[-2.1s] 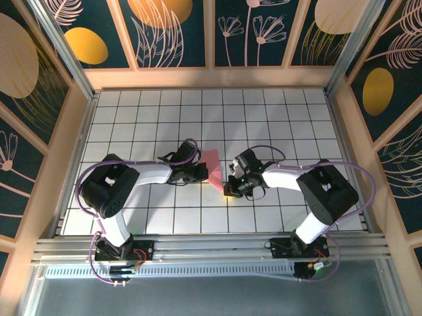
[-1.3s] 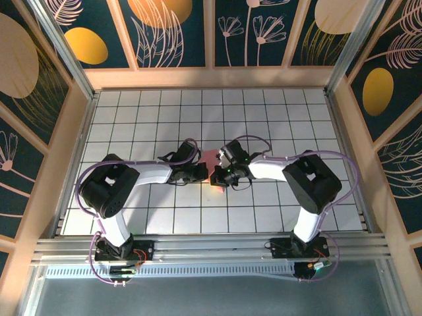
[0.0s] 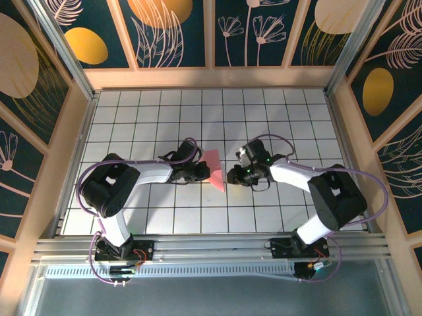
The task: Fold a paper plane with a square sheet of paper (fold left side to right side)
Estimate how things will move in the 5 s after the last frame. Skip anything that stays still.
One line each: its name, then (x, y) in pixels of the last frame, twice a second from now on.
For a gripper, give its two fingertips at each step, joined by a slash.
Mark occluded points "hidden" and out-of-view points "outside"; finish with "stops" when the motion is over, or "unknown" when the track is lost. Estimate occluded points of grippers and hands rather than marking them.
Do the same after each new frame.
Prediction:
pink paper sheet: (210, 168) (210, 168) (211, 167) (212, 165) (214, 160) (214, 160) (215, 161) stops
robot's left gripper: (207, 175)/(209, 175) (192, 160)/(199, 157) (190, 163)/(197, 159) (189, 162)/(197, 156) (197, 162)/(203, 157) (204, 157)/(205, 156) (205, 157)/(205, 157) (208, 158)/(208, 158) stops
robot's right gripper: (228, 182)/(232, 182) (218, 174)/(226, 173) (216, 174)/(222, 173) (221, 169)/(221, 169) (222, 164)/(222, 164) (222, 164)/(222, 164) (228, 159)/(236, 158) (218, 180)/(228, 177) (215, 179)/(223, 175) (217, 178)/(222, 176) (219, 178)/(223, 177)

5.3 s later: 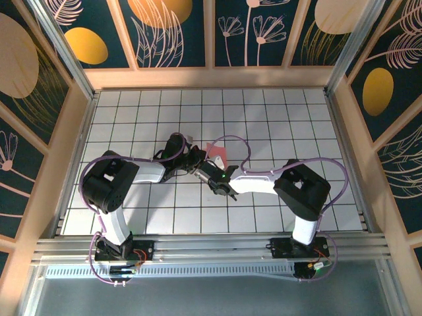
robot's left gripper: (209, 158)/(209, 158) (208, 159)/(209, 157) (188, 147)/(194, 141) (195, 164)/(201, 159) (208, 169)/(215, 165) stops
robot's right gripper: (221, 180)/(224, 179) (223, 181)/(224, 181) (224, 182)/(225, 182) (224, 183)/(225, 183) (224, 184)/(224, 184) (224, 184)/(224, 184) (223, 185)/(224, 185) (222, 182)/(227, 181) (223, 173)/(229, 173) stops

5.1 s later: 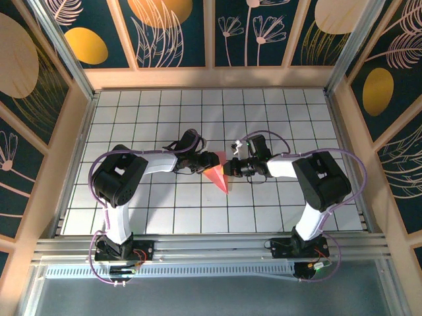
robot's left gripper: (210, 167)/(218, 164) (210, 167)/(218, 164) (210, 167)/(218, 164) (210, 167)/(218, 164) (209, 166)/(218, 162) (217, 161)/(218, 160) (218, 165)/(218, 165) stops
robot's right gripper: (221, 172)/(222, 172) (225, 172)/(225, 172) (226, 173)/(226, 173) (226, 174)/(226, 174) (226, 174)/(226, 174) (226, 174)/(226, 174) (226, 174)/(226, 174) (226, 174)/(226, 174) (225, 172)/(227, 173) (228, 163)/(228, 163) (219, 186)/(220, 186)

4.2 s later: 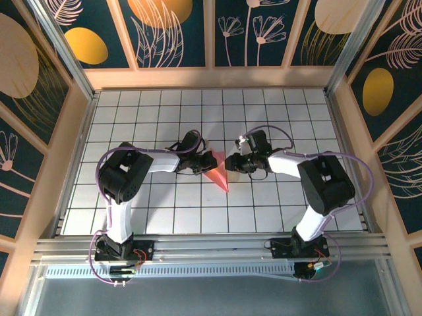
robot's right gripper: (225, 167)/(229, 168) (223, 175)/(223, 175) (220, 187)/(220, 187) (220, 186)/(220, 186) (221, 189)/(221, 189) (222, 189)/(222, 189) (222, 189)/(222, 189) (222, 190)/(222, 190) (222, 192)/(222, 192) (226, 192)/(226, 192) (221, 183)/(221, 183)

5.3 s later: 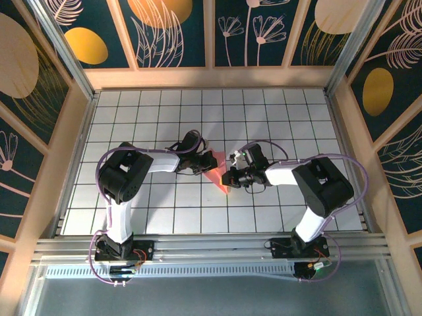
robot's left gripper: (216, 167)/(216, 167) (216, 166)/(216, 166) (215, 156)/(215, 156) (222, 168)/(222, 168) (223, 170)/(223, 170) (220, 165)/(220, 165) (213, 152)/(213, 152) (200, 143)/(200, 143) (218, 158)/(218, 158) stops
robot's right gripper: (221, 183)/(221, 183) (222, 185)/(222, 185) (222, 185)/(222, 185) (222, 185)/(222, 185) (223, 185)/(223, 185) (223, 184)/(223, 184) (222, 183)/(222, 183) (221, 183)/(221, 183) (221, 183)/(221, 183) (221, 182)/(221, 182) (219, 171)/(219, 171)

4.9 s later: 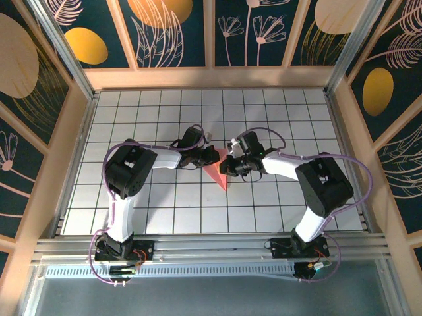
pink paper sheet: (216, 166) (216, 166) (216, 166) (216, 166) (216, 166) (216, 166) (215, 165) (215, 164) (220, 151) (224, 138) (214, 131)
robot's left gripper: (218, 159)/(218, 159) (218, 159)/(218, 159) (218, 159)/(218, 159) (218, 159)/(218, 159) (218, 158)/(218, 158) (218, 158)/(218, 158) (217, 156)/(220, 155) (200, 141)/(206, 138) (193, 153)/(199, 150) (185, 139)/(194, 134) (204, 125)/(207, 125)
robot's right gripper: (219, 172)/(219, 172) (218, 171)/(218, 171) (216, 172)/(216, 172) (217, 173)/(218, 173) (221, 178)/(221, 178) (223, 182)/(223, 182) (229, 176)/(232, 177) (224, 167)/(231, 168) (220, 165)/(222, 165) (228, 141)/(228, 141) (225, 134)/(225, 134)

